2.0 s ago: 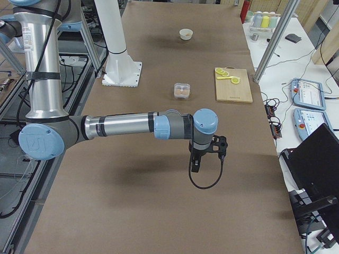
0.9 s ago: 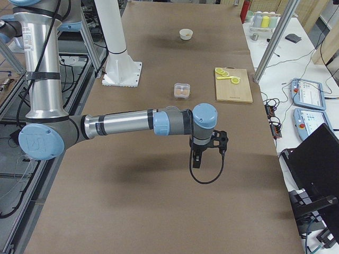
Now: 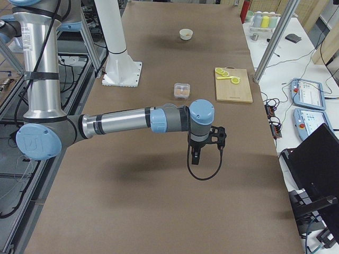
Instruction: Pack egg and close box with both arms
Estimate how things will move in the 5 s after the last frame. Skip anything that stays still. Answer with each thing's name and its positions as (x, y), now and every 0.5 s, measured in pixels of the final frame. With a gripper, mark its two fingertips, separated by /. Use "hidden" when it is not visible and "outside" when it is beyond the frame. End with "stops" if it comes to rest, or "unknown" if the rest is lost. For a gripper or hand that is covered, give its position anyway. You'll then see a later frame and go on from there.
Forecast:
robot's left gripper: outside/(190, 2) outside/(191, 1) (197, 0)/(195, 4) (195, 16)/(195, 20) (191, 23)/(191, 27) (190, 27)/(191, 32) (189, 31)/(190, 36) (189, 32)/(189, 36) (188, 33)/(188, 37) (187, 34)/(187, 38) (187, 35)/(186, 39)

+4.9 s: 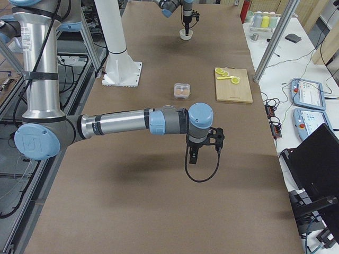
brown egg: (188, 35) (188, 35) (188, 35) (188, 35) (188, 35) (189, 34) (194, 33) (198, 31) (199, 42) (197, 58) (193, 70)
robot's left gripper: (187, 35)/(187, 39) (186, 35)/(186, 39) (186, 35)/(186, 39) (187, 35)/(187, 39) (187, 36)/(187, 39) (186, 35)/(186, 38) (184, 29)/(183, 32) (193, 30)/(192, 32) (199, 44)/(198, 46) (194, 60)/(194, 62) (192, 74)/(192, 76)
robot's right gripper: (194, 142)/(193, 160) (194, 142)/(193, 160) (194, 142)/(193, 160) (194, 142)/(193, 160) (194, 142)/(193, 160) (194, 142)/(193, 160) (194, 143)/(193, 161) (195, 141)/(194, 160) (197, 139)/(196, 157) (197, 135)/(197, 153) (196, 131)/(196, 149)

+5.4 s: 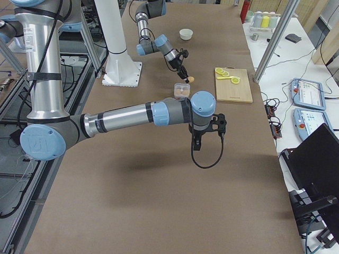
brown egg: (191, 79) (189, 80) (187, 82) (186, 83) (186, 85) (186, 87) hidden hidden hidden hidden hidden
robot's left gripper: (189, 81)/(189, 84) (187, 84)/(187, 86) (185, 84)/(184, 87) (184, 85)/(184, 87) (184, 84)/(183, 87) (184, 82)/(182, 86) (185, 79)/(184, 83) (194, 66)/(192, 70) (197, 44)/(196, 49) (197, 28)/(196, 32) (197, 25)/(197, 30)
robot's right gripper: (196, 129)/(196, 147) (196, 128)/(196, 146) (196, 127)/(196, 145) (196, 126)/(196, 144) (196, 125)/(196, 143) (197, 124)/(196, 142) (197, 122)/(197, 140) (197, 114)/(196, 131) (196, 113)/(196, 123) (192, 116)/(192, 117) (185, 100)/(185, 100)

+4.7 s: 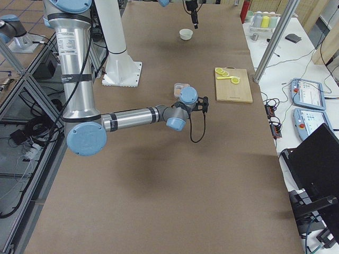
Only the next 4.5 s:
robot's left gripper: (197, 26)/(196, 30) (198, 25)/(198, 29) (199, 24)/(198, 28) (199, 24)/(199, 28) (202, 18)/(202, 23) (204, 8)/(205, 13) (205, 1)/(204, 7) outside/(199, 2) outside outside
robot's right gripper: (189, 111)/(189, 111) (182, 94)/(182, 94) (183, 78)/(183, 78) (189, 69)/(189, 69) (211, 77)/(209, 88) (221, 106)/(222, 120) (217, 135)/(221, 151) (201, 152)/(201, 171) (198, 154)/(197, 173) (198, 155)/(198, 174)

